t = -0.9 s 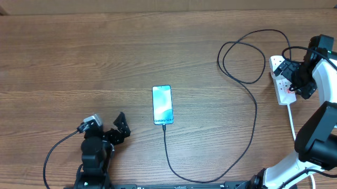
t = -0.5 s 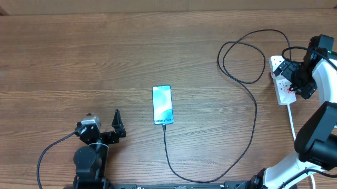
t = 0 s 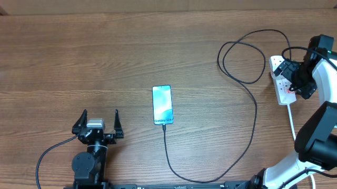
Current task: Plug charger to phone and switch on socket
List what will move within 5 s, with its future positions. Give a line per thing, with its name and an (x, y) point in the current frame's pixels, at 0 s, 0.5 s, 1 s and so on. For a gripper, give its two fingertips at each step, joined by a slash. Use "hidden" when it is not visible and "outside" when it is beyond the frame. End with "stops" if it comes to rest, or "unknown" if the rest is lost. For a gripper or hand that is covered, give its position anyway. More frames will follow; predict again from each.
robot's right gripper: (278, 76)/(298, 92) (278, 76)/(298, 92) (278, 76)/(298, 92) (278, 76)/(298, 92) (278, 76)/(298, 92) (278, 76)/(298, 92) (274, 73)/(295, 89) (245, 58)/(270, 69) (234, 55)/(261, 63) (236, 54)/(264, 62) (233, 92)/(260, 100)

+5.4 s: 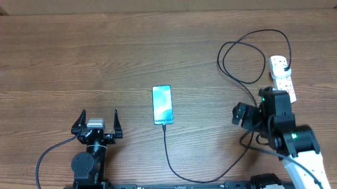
robot's right gripper: (236, 111)/(262, 118) (235, 105)/(263, 107) (229, 102)/(255, 100) (230, 112)/(255, 111) (232, 110)/(257, 106) (234, 109)/(261, 104) stops

